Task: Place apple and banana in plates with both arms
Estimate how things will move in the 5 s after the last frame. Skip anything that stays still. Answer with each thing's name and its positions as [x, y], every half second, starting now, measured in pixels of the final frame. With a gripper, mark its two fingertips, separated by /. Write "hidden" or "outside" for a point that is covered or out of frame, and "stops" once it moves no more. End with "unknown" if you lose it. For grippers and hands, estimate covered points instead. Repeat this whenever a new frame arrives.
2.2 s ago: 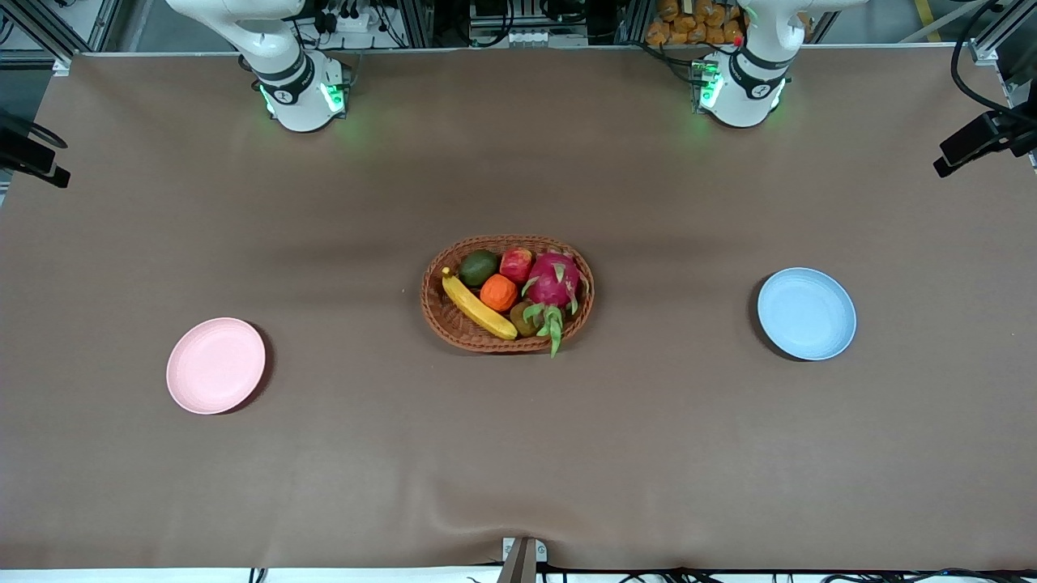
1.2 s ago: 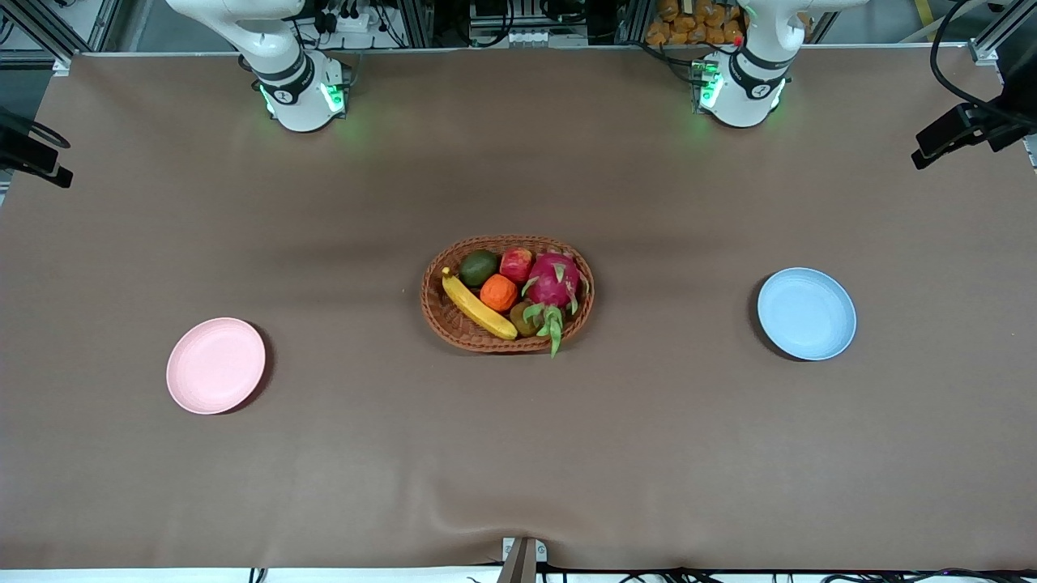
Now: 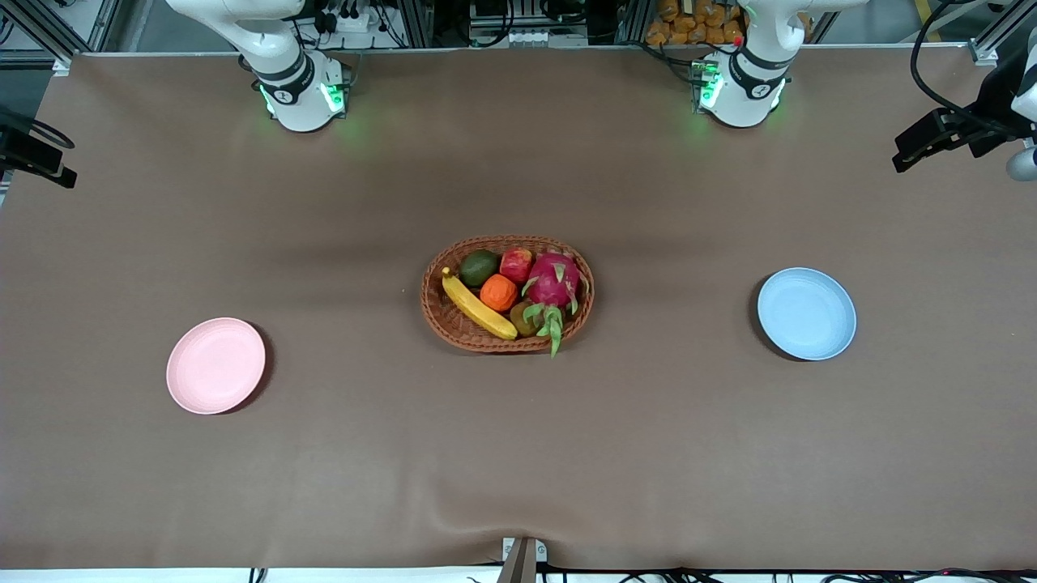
robot's left gripper: [899, 166]/[968, 152] [894, 166]/[964, 152] [884, 168]/[954, 155] [790, 182]/[859, 180] [750, 182]/[816, 186] [689, 193]/[752, 198] [573, 212]/[627, 218] [517, 233]/[564, 241] [499, 241]/[542, 248] [497, 253]/[539, 261] [498, 253]/[539, 260]

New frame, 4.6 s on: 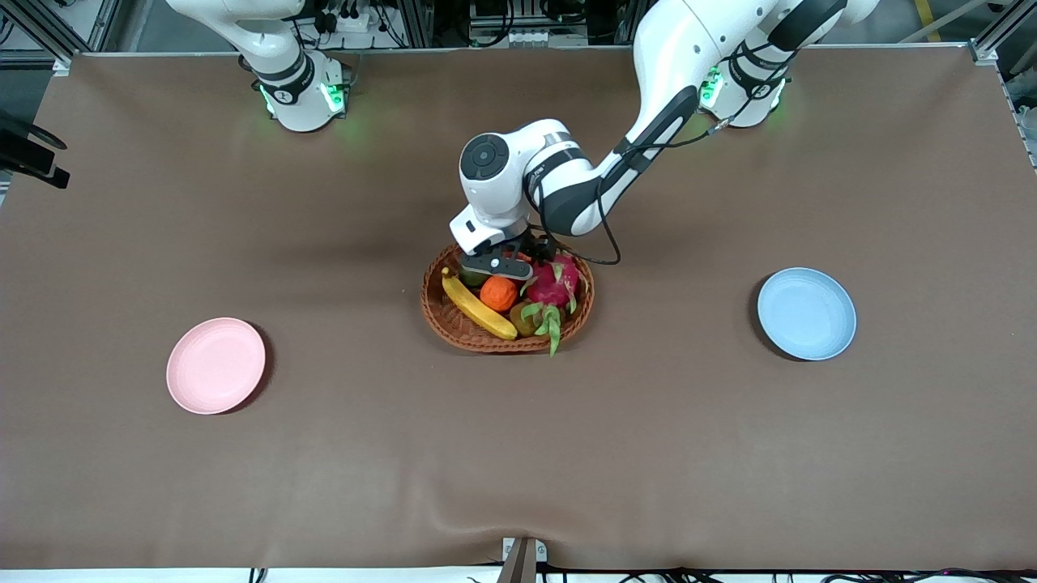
robot's left gripper: [497, 253]/[539, 261] [498, 253]/[540, 260] [495, 253]/[536, 261] [496, 251]/[538, 258] [493, 246]/[535, 252] [494, 242]/[534, 246] [500, 246]/[537, 250] [502, 247]/[534, 250] [499, 247]/[530, 251] [499, 251]/[525, 254] [498, 243]/[526, 244]
robot's right gripper: outside/[65, 182] outside/[65, 182] outside/[67, 182] outside/[68, 182] outside/[68, 182] [4, 181]/[72, 185] [25, 188]/[93, 190] [19, 188]/[87, 190] [9, 186]/[77, 189] [8, 186]/[77, 189] [18, 187]/[83, 188]

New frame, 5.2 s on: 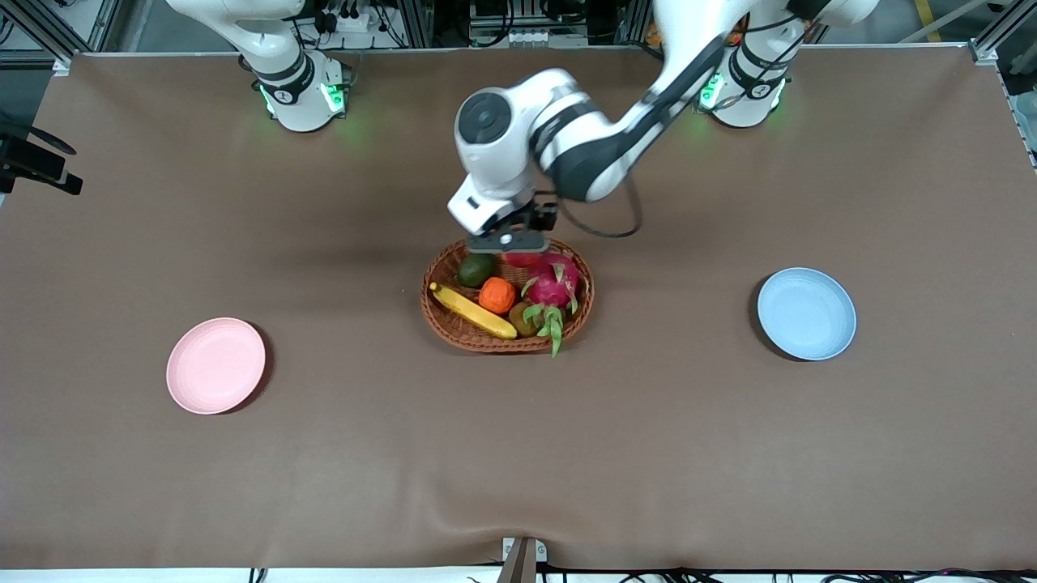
red apple: [520, 251] [660, 279] [771, 300] [801, 300] [817, 296] stops
robot's left gripper: [507, 233]/[537, 232] [646, 251]/[681, 244] [757, 301]/[788, 287] [804, 307]/[830, 291] [801, 299]/[826, 284] [801, 320]/[840, 294] [866, 333]/[910, 299] [898, 313]/[954, 284] [938, 300]/[1001, 278] [979, 270]/outside [975, 262]/outside
robot's right gripper: [15, 187]/[79, 188] [49, 195]/[113, 194] [161, 235]/[217, 224] [258, 270]/[303, 259] [326, 293]/[370, 279] [370, 311]/[412, 296] [393, 306]/[434, 288] [403, 303]/[444, 281] [412, 308]/[449, 286] [417, 303]/[443, 289] [422, 299]/[444, 286]

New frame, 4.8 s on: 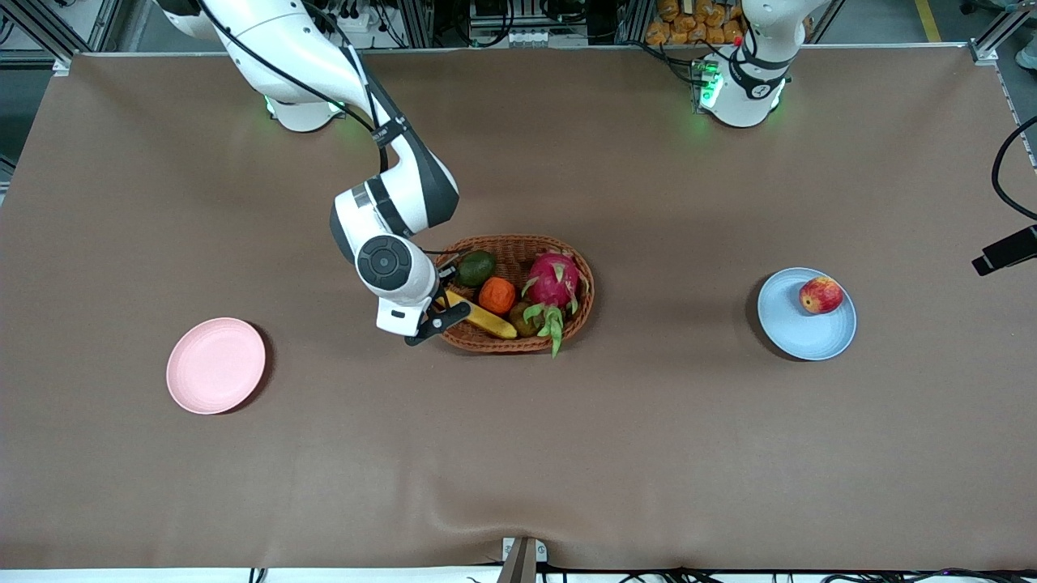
yellow banana: [473, 314] [475, 314] [475, 319] [467, 319] [445, 323] [400, 333] [300, 343] [231, 336] [213, 330] [220, 337] [225, 340]
robot's left gripper: [980, 268]/outside [974, 250]/[1034, 234] [962, 221]/[1023, 205] [960, 216]/[1020, 200] [967, 216]/[1026, 198] [968, 216]/[1026, 198] [963, 216]/[1022, 199] [961, 215]/[1020, 197] [922, 213]/[986, 201] [916, 207]/[983, 197] [915, 202]/[982, 193]
robot's right gripper: [419, 300]/[443, 286] [424, 298]/[446, 285] [431, 294]/[440, 288] [429, 293]/[438, 288] [407, 291]/[417, 286] [356, 300]/[366, 295] [250, 301]/[261, 299] [181, 296]/[191, 295] [169, 297]/[179, 294] [176, 306]/[185, 304] [167, 313]/[190, 309]

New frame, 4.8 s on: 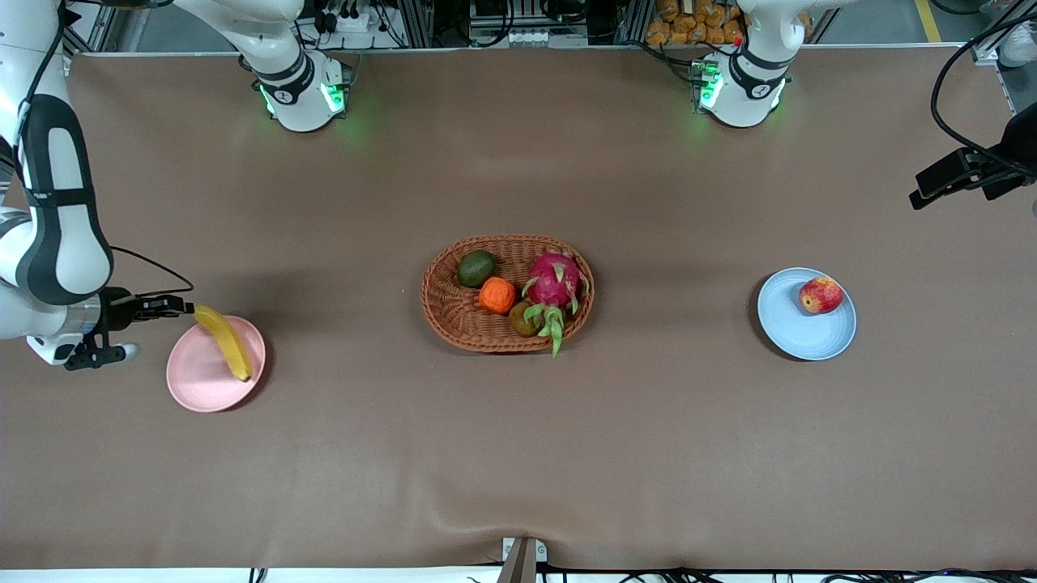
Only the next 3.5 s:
robot's right gripper: [176, 311]/[190, 308] [157, 315]/[191, 309] [150, 324]/[191, 310] [135, 297]/[185, 286] [54, 243]/[113, 239] [14, 197]/[76, 201] [12, 186]/[74, 195] [12, 183]/[74, 193]

